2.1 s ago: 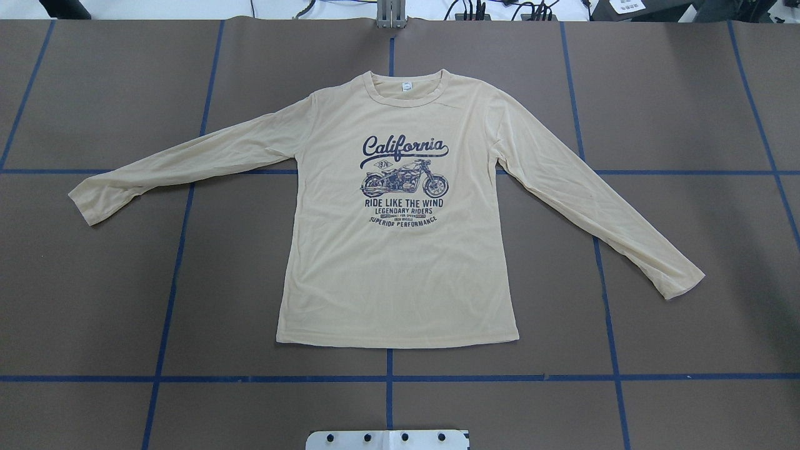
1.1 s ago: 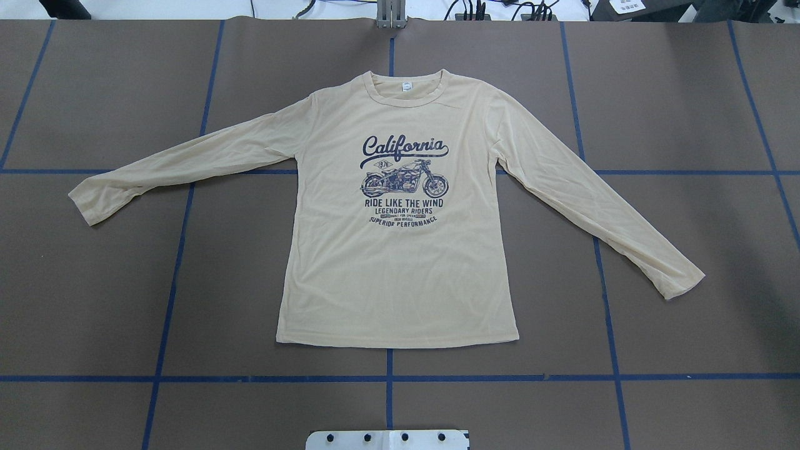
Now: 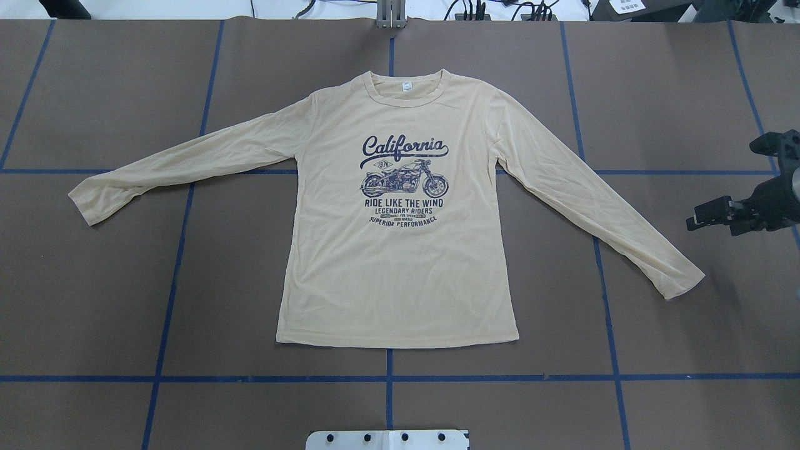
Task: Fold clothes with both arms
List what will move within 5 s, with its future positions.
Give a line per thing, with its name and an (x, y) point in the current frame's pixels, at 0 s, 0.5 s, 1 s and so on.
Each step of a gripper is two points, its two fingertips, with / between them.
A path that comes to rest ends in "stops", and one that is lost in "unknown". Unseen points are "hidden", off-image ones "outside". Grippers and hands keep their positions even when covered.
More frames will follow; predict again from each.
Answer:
robot's right gripper: (689, 227)/(730, 231) (686, 256)/(726, 261) (693, 269)/(725, 274) (692, 271)/(724, 275) (700, 274)/(710, 276) (683, 272)/(683, 272) (674, 266)/(674, 266) (680, 257)/(708, 267) (679, 257)/(715, 269) (682, 264)/(704, 272) (684, 272)/(684, 272)

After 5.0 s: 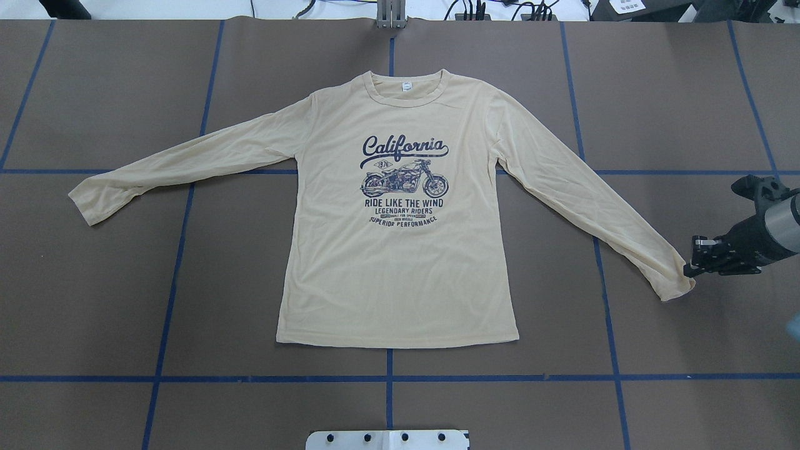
cream long-sleeve printed shirt: (398, 209) (393, 207) (387, 205) (379, 206) stops
robot's left gripper: outside outside outside outside outside outside outside outside outside/(40, 137) (39, 167)/(75, 176) (43, 188)/(69, 194)
robot's right gripper: (685, 272)/(685, 272) (624, 220)/(624, 220) (496, 115)/(496, 115) (353, 72)/(353, 72) (299, 90)/(299, 90) (289, 102)/(289, 102) (260, 101)/(276, 106) (235, 83)/(285, 103) (348, 105)/(393, 122) (467, 122)/(510, 134) (489, 127)/(531, 139)

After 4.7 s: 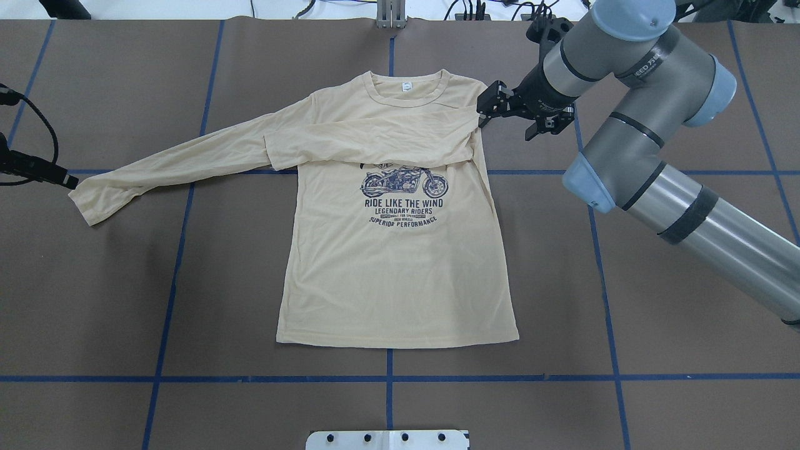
cream long-sleeve printed shirt: (375, 206) (375, 206) (375, 206) (375, 206) (375, 206) (375, 206) (375, 206) (375, 206) (376, 206) (387, 207) (394, 209)
robot's left gripper: (43, 177)/(75, 185) (44, 191)/(65, 197) (54, 186)/(72, 190) (57, 184)/(74, 188) (60, 185)/(77, 189) (62, 189)/(80, 193) (66, 192)/(80, 195) (78, 191)/(79, 191) (139, 148)/(139, 148) (284, 113)/(284, 113) (403, 104)/(404, 104)
robot's right gripper: (481, 125)/(524, 137) (489, 128)/(532, 139) (490, 129)/(532, 140) (489, 131)/(531, 142) (487, 135)/(529, 145) (487, 135)/(529, 146) (486, 136)/(528, 146) (488, 136)/(530, 147) (538, 134)/(580, 141) (601, 137)/(641, 138) (618, 139)/(658, 140)

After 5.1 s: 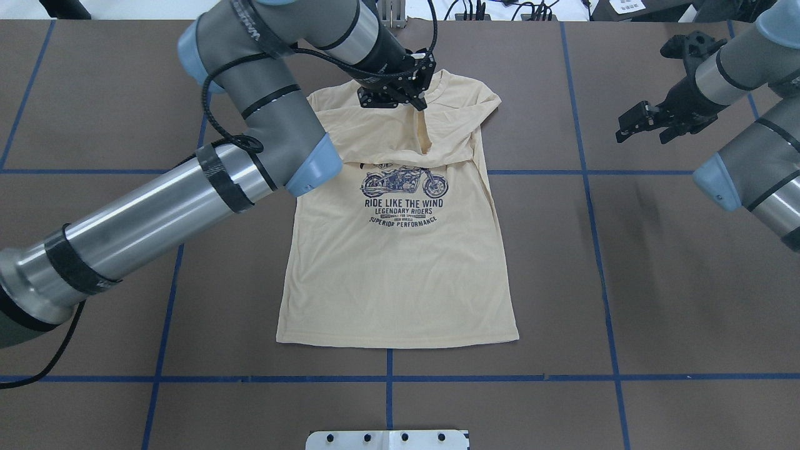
robot's left gripper: (423, 106)/(424, 106) (473, 111)/(473, 111) (484, 120)/(485, 119) (475, 124)/(507, 102) (412, 146)/(446, 126) (297, 165)/(332, 158) (249, 182)/(284, 178) stops
robot's right gripper: (619, 139)/(659, 140) (620, 140)/(660, 141) (620, 141)/(660, 141) (613, 140)/(653, 141) (544, 155)/(586, 168) (510, 205)/(551, 229) (490, 278)/(529, 308) (484, 303)/(522, 332) (489, 309)/(524, 336) (491, 312)/(524, 337) (495, 316)/(526, 339)

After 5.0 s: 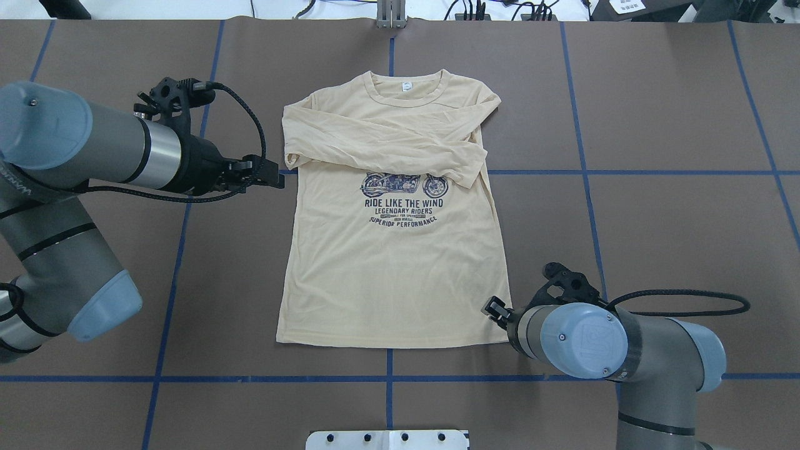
cream long-sleeve printed shirt: (395, 210) (395, 210) (395, 210) (395, 210) (395, 210) (395, 210) (395, 210) (395, 210) (396, 216) (398, 227) (399, 237)
robot's left gripper: (247, 186)/(283, 182) (248, 186)/(283, 182) (252, 191)/(287, 184) (283, 253)/(318, 240) (277, 304)/(314, 291) (266, 327)/(301, 317) (266, 335)/(298, 326) (269, 336)/(294, 329) (280, 333)/(285, 332) (287, 337)/(288, 336) (296, 354)/(297, 354)
robot's right gripper: (494, 316)/(526, 339) (502, 324)/(520, 338) (512, 330)/(513, 330) (521, 328)/(521, 328) (519, 329)/(520, 329) (519, 329)/(519, 329) (520, 329)/(520, 329) (520, 329)/(520, 330) (520, 329)/(520, 330) (519, 328)/(519, 329) (528, 338)/(528, 338)

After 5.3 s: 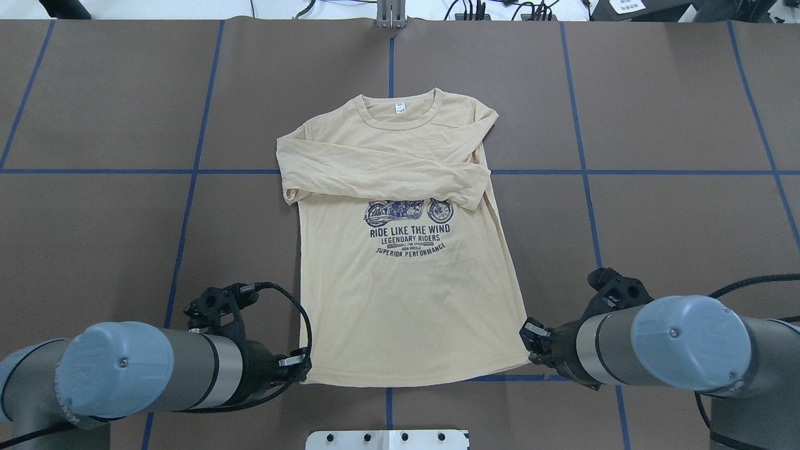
cream long-sleeve printed shirt: (400, 243) (401, 245) (401, 247) (401, 232) (400, 202) (399, 193) (398, 190) stops
robot's left gripper: (301, 372)/(302, 371) (296, 387)/(297, 387) (293, 365)/(293, 365) (289, 275)/(290, 275) (285, 195)/(286, 195) (281, 157)/(281, 157) (290, 148)/(290, 148) (286, 152)/(286, 152) (282, 152)/(283, 152) (276, 152)/(287, 150) (265, 138)/(281, 134)
robot's right gripper: (535, 356)/(535, 356) (556, 373)/(556, 373) (556, 333)/(556, 333) (540, 255)/(540, 256) (526, 177)/(526, 177) (511, 136)/(511, 136) (495, 122)/(496, 122) (493, 120)/(493, 120) (495, 118)/(496, 118) (493, 114)/(495, 115) (475, 98)/(501, 112)

